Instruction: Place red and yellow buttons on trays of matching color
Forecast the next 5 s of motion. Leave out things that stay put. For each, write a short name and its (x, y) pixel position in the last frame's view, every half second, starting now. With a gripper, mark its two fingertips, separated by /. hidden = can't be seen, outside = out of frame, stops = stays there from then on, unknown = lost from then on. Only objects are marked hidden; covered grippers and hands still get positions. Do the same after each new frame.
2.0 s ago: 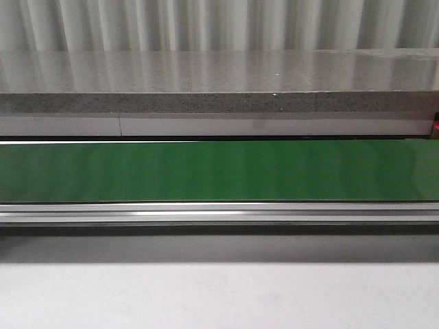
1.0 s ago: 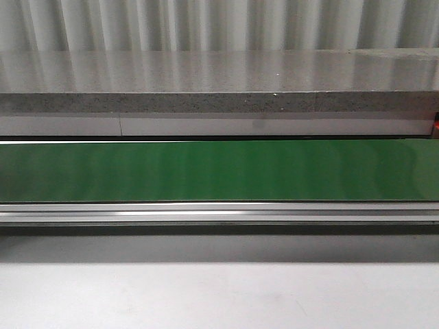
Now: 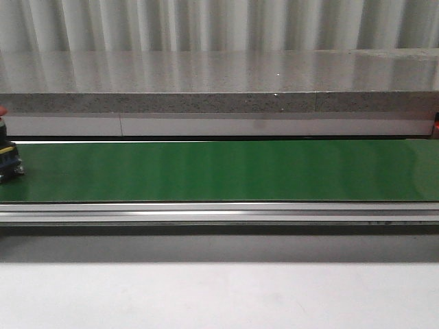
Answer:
red mushroom push button: (5, 147) (24, 144) (50, 144) (77, 144) (105, 143) (133, 143) (161, 143) (189, 143) (217, 143) (244, 142) (272, 142)

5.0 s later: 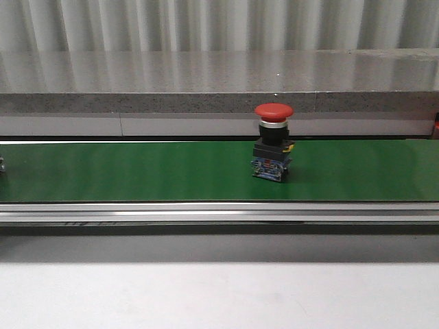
red mushroom push button: (272, 142) (298, 142) (328, 141) (356, 141) (385, 141) (417, 138) hidden hidden hidden hidden hidden
yellow mushroom push button: (1, 160) (5, 145) (26, 143) (52, 142) (78, 142) (106, 141) (133, 141) (161, 141) (187, 141) (213, 141) (242, 141)
robot's right gripper: outside outside outside outside (419, 92)/outside (382, 122)/(418, 124) outside outside outside outside outside

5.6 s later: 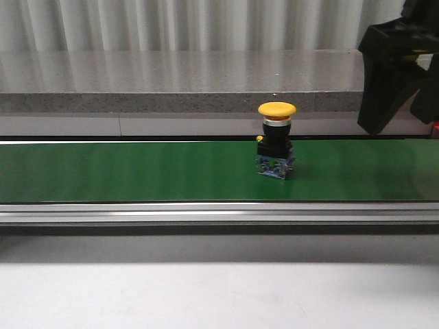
yellow mushroom push button: (276, 141) (303, 140) (331, 140) (417, 102) hidden hidden hidden hidden hidden hidden hidden
robot's right gripper: (374, 118)/(417, 113) (329, 125)/(369, 121) (315, 127)/(348, 124) (376, 88)/(402, 88) outside outside outside outside outside outside outside

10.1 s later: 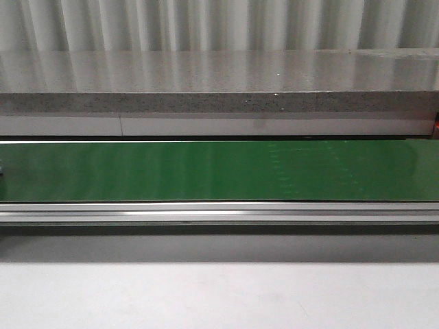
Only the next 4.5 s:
red mushroom push button: (1, 166) (16, 157) (30, 148) (54, 143) (83, 143) (111, 143) (140, 143) (169, 142) (197, 142) (226, 142)

